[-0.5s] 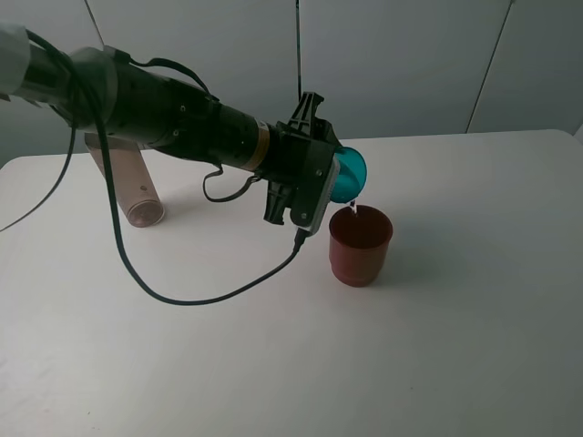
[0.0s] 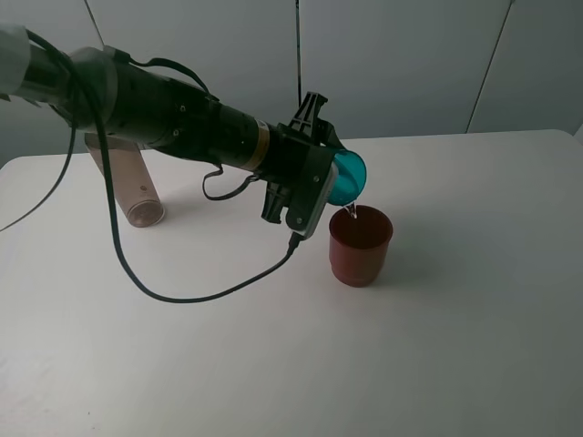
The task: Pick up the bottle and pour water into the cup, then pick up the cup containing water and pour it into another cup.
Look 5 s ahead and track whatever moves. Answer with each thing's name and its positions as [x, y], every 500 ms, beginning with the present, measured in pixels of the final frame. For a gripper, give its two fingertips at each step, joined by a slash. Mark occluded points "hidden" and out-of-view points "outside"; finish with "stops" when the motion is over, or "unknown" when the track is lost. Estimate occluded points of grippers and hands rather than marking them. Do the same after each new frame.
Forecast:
teal translucent cup: [343, 176] [345, 178] [346, 181] [347, 184] [349, 188] [347, 189] [352, 183] [358, 177] [361, 173] [368, 162] [323, 103]
black robot gripper: [329, 201]/[348, 151] [326, 201]/[352, 154] [324, 201]/[357, 157] [322, 201]/[361, 159] [320, 199]/[367, 164] [318, 197]/[368, 164] [323, 190]/[374, 157] [329, 183]/[381, 150] [332, 179]/[385, 146] [345, 180]/[384, 135] [339, 142]/[323, 96]

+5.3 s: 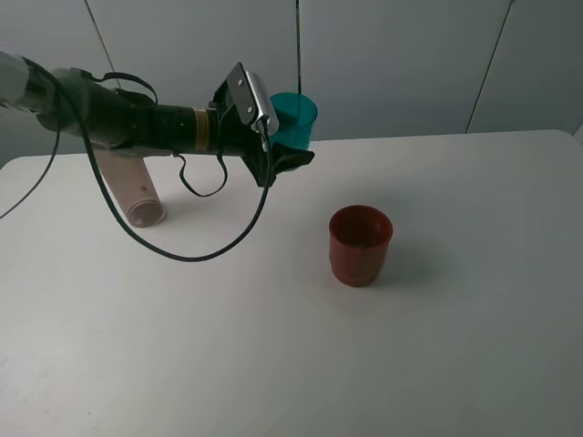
teal translucent cup: [291, 125] [283, 161] [277, 177] stops
black robot gripper: [314, 155]/[297, 119] [310, 182]/[291, 153] [305, 192]/[285, 167] [303, 194]/[282, 167] [307, 164]/[283, 132] [300, 86]/[270, 67] outside outside outside outside outside

